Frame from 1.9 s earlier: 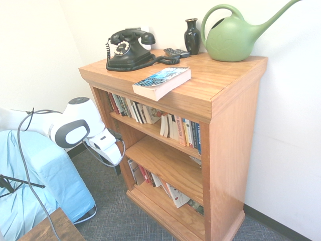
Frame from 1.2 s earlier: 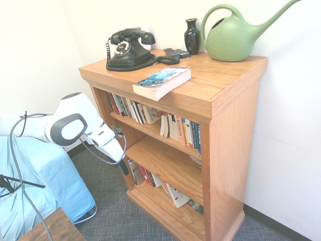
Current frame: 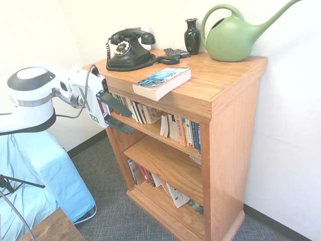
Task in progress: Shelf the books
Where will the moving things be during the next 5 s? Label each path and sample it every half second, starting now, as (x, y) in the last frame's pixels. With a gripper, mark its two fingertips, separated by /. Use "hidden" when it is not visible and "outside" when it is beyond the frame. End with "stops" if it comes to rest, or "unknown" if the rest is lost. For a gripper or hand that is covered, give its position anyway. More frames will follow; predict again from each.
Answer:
blue paperback book: (162, 83) (162, 83) (162, 83) (162, 83) (162, 83) (162, 83) (162, 83) (163, 83) (146, 89) (125, 97) (110, 108)
gripper: (132, 110)/(135, 125) (131, 92)/(138, 111) (137, 81)/(144, 101) (146, 79)/(152, 98) (154, 77)/(159, 96) (154, 76)/(160, 95) (152, 80)/(156, 94) (155, 88)/(156, 93) (155, 88)/(156, 92) (126, 108)/(127, 111) (100, 137)/(101, 137)

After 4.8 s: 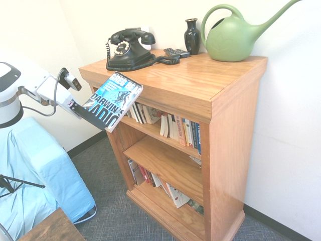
blue paperback book: (112, 101) (106, 118) (109, 129) (124, 127) (131, 124) (136, 122) (140, 120) (144, 119) (145, 116) (147, 113) (149, 113)
gripper: (106, 126)/(107, 127) (98, 145)/(98, 145) (112, 150)/(111, 149) (125, 142)/(123, 141) (132, 140)/(131, 139) (138, 136)/(136, 136) (141, 132)/(139, 132) (145, 131)/(144, 131) (146, 126)/(145, 125) (149, 123)/(147, 122) (151, 119)/(150, 119)

